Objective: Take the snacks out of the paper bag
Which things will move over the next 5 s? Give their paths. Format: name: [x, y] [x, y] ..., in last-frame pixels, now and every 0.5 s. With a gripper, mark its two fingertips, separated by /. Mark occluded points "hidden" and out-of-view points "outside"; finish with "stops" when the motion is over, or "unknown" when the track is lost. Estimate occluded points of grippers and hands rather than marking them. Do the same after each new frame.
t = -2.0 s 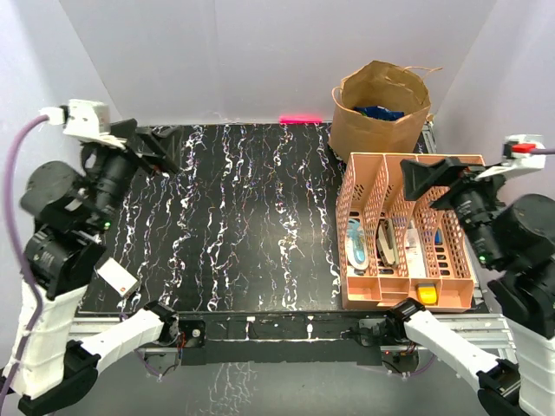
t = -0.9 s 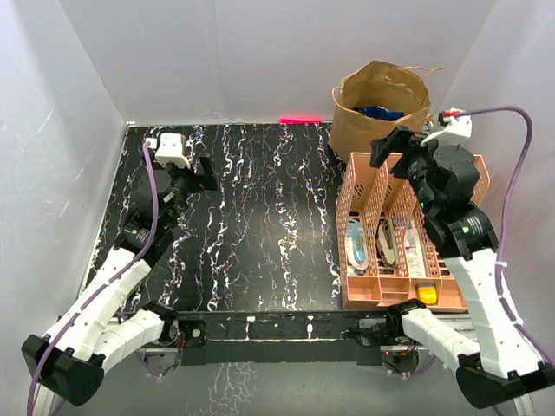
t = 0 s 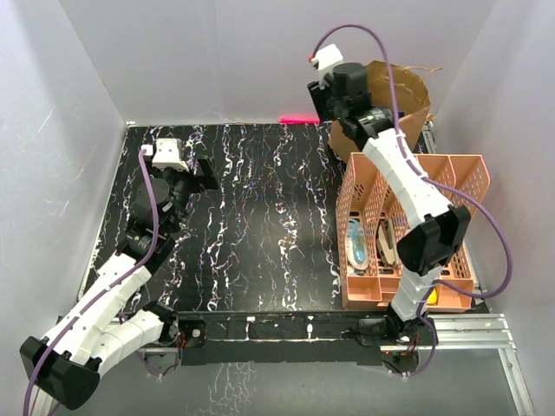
brown paper bag: [379, 116] [370, 120] [372, 121] [372, 121] [372, 121] [370, 122] [344, 132] [315, 149] [298, 155] stops
blue snack packet: [379, 115] [372, 117] [374, 120] [375, 120] [375, 120] [371, 120] [352, 126] hidden hidden [308, 145] [308, 145]
robot's left gripper: [178, 156]/[214, 156] [177, 156]/[213, 156] [175, 157]/[211, 156] [174, 158]/[210, 156] [173, 158]/[209, 155] [177, 159]/[212, 157] [178, 160]/[214, 158] [160, 163]/[196, 156] [148, 164]/[183, 153] stops
robot's right gripper: [320, 105]/[334, 98] [296, 122]/[299, 120] [232, 145]/[234, 143] [289, 115]/[316, 107] [308, 105]/[337, 98] [317, 107]/[320, 105] [271, 128]/[273, 127] [241, 143]/[243, 143] [219, 150]/[237, 143] [309, 113]/[347, 112] [350, 101]/[363, 116]

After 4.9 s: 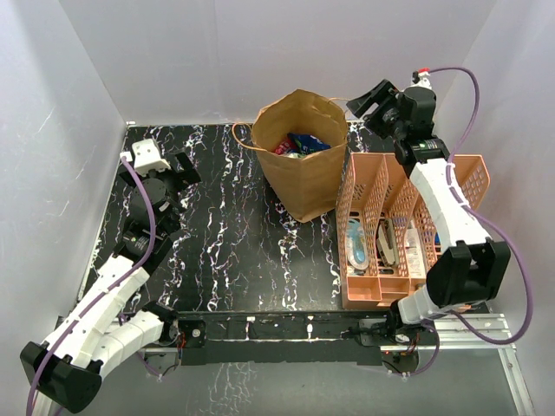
brown paper bag: [300, 154] [300, 154] [300, 154] [295, 156] [281, 159] [262, 180] [256, 194] [258, 193] [259, 193] [265, 194] [268, 195]
green chip bag: [294, 163] [294, 163] [294, 163] [290, 165] [279, 171] [262, 181] [256, 198] [257, 198] [257, 201] [261, 203] [264, 204]
robot's left gripper: [150, 164]/[186, 153] [153, 163]/[189, 154] [154, 163]/[190, 154] [155, 163]/[191, 154] [157, 160]/[191, 148] [182, 169]/[213, 162] [209, 206]/[229, 204] [234, 204]/[248, 195] [250, 188]/[259, 177] [256, 181]/[269, 167] [264, 167]/[266, 165]
robot's right gripper: [348, 103]/[364, 116] [351, 88]/[356, 101] [348, 86]/[351, 97] [340, 83]/[341, 85] [288, 91]/[289, 92] [232, 135]/[233, 135] [231, 167]/[232, 167] [238, 166]/[239, 166] [237, 167]/[238, 167] [234, 168]/[235, 168] [241, 169]/[242, 169]

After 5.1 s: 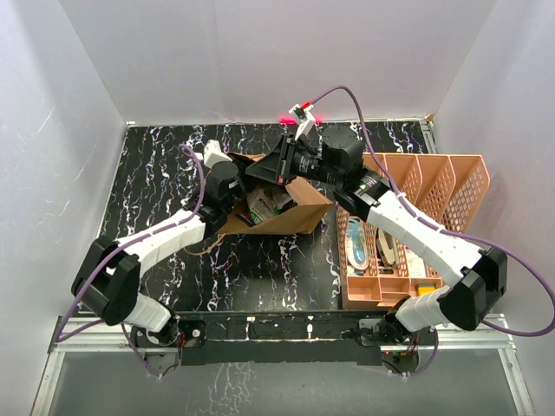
brown paper bag: [269, 196] [268, 196] [268, 196] [264, 196] [264, 195] [267, 195] [271, 197] [276, 197] [278, 196] [273, 196] [263, 206]
green chip bag: [265, 204] [266, 206] [265, 205] hidden hidden hidden [269, 205] [264, 199] [266, 196] [258, 201] [255, 211]
robot's left gripper: [264, 164]/[265, 163] [261, 184]/[275, 174] [243, 182]/[252, 177] [275, 203]/[283, 200] [276, 193]/[299, 180] [284, 184]/[287, 182] [269, 176]/[270, 176] [264, 177]/[265, 177] [270, 168]/[271, 167] [264, 185]/[264, 185] [248, 208]/[254, 205]
robot's right gripper: [245, 170]/[246, 170] [246, 170]/[247, 170] [247, 164]/[248, 164] [247, 164]/[248, 164] [248, 163]/[249, 163] [251, 163]/[252, 163] [264, 167]/[265, 167] [269, 167]/[270, 167] [270, 170]/[272, 169] [272, 171]/[273, 171] [239, 222]/[240, 221]

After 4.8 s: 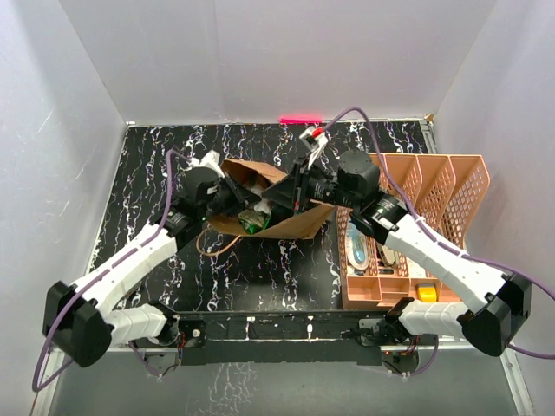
brown paper bag: [268, 201] [253, 217] [251, 225] [251, 225] [264, 207] [277, 195] [276, 192] [276, 192] [276, 192] [276, 192] [281, 186]
green chip bag: [255, 211] hidden [248, 248] [247, 246] [252, 218] [248, 176] [195, 122] [188, 163] [164, 161] [179, 163] [179, 163]
blue snack packet: hidden hidden hidden hidden [276, 205] [288, 190] [278, 189] [277, 189] [277, 189] [277, 189] [281, 185]
robot's left gripper: [260, 199]/[261, 198] [230, 234]/[243, 227] [232, 239]/[250, 229] [240, 235]/[244, 233] [243, 219]/[244, 219] [231, 174]/[232, 175] [190, 116]/[192, 116] [183, 151]/[185, 151] [163, 149]/[164, 148] [161, 165]/[190, 155] [171, 151]/[201, 141]
robot's right gripper: [261, 193]/[262, 192] [229, 245]/[230, 244] [232, 235]/[233, 235] [237, 230]/[237, 229] [275, 185]/[276, 185] [298, 176]/[299, 176] [299, 180]/[300, 180] [300, 181]/[301, 181] [299, 182]/[300, 182] [294, 182]/[296, 182] [291, 177]/[292, 177]

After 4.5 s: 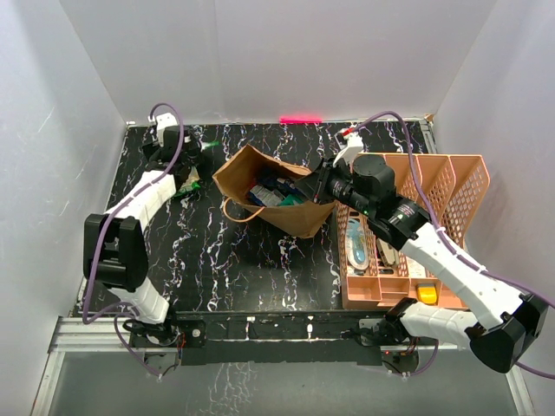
brown paper bag: [276, 192] [281, 186] [287, 180] [292, 174] [292, 174] [292, 174] [289, 173] [295, 162] [304, 148] [290, 160] [290, 159]
blue snack packet: [277, 189] [281, 185] [285, 181] [289, 177] [289, 177] [289, 177] [286, 178] [292, 166] [301, 149] [287, 163] [286, 161]
robot's left gripper: [162, 165]/[190, 155] [172, 152]/[202, 142] [180, 152]/[210, 143] [181, 152]/[210, 144] [180, 152]/[210, 144] [180, 153]/[210, 144] [180, 153]/[210, 144] [180, 153]/[210, 144] [181, 153]/[211, 144] [171, 154]/[202, 145] [176, 166]/[206, 152]
robot's right gripper: [294, 182]/[296, 182] [290, 175]/[292, 175] [298, 146]/[310, 144] [305, 134]/[325, 130] [305, 121]/[321, 122] [308, 118]/[317, 121] [305, 110]/[307, 110] [316, 76]/[317, 76] [320, 70]/[321, 70] [258, 108]/[259, 107] [288, 85]/[289, 84]

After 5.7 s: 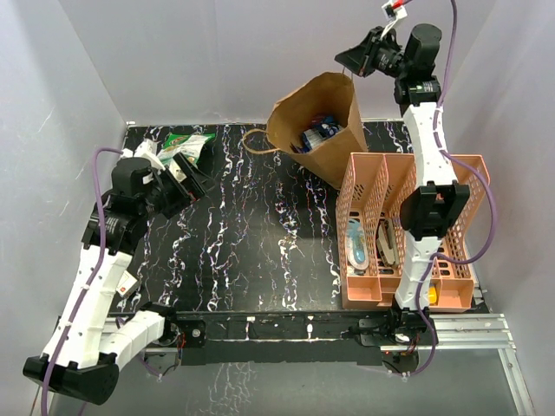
brown paper bag: [318, 128] [289, 174] [290, 184] [294, 184] [299, 188] [297, 188] [297, 190] stops
blue snack packet: [320, 133] [292, 174] [281, 192] [284, 195] [289, 195] [291, 196] [292, 197] [290, 200] [266, 194] [234, 182] hidden
robot's left gripper: [193, 199]/[216, 182] [211, 212]/[230, 200] [244, 225]/[257, 219] [266, 231]/[289, 233] [265, 215]/[287, 221] [280, 212]/[295, 219] [281, 211]/[296, 220] [281, 203]/[282, 203] [264, 212]/[265, 213] [209, 193]/[210, 193] [187, 194]/[188, 194]
robot's right gripper: [334, 57]/[335, 56] [254, 143]/[254, 142] [255, 156]/[255, 156] [269, 143]/[270, 142] [278, 133]/[278, 133] [275, 131]/[276, 131] [278, 128]/[278, 128] [282, 132]/[283, 132] [285, 132]/[286, 132] [288, 133]/[289, 132] [289, 133]/[290, 133]

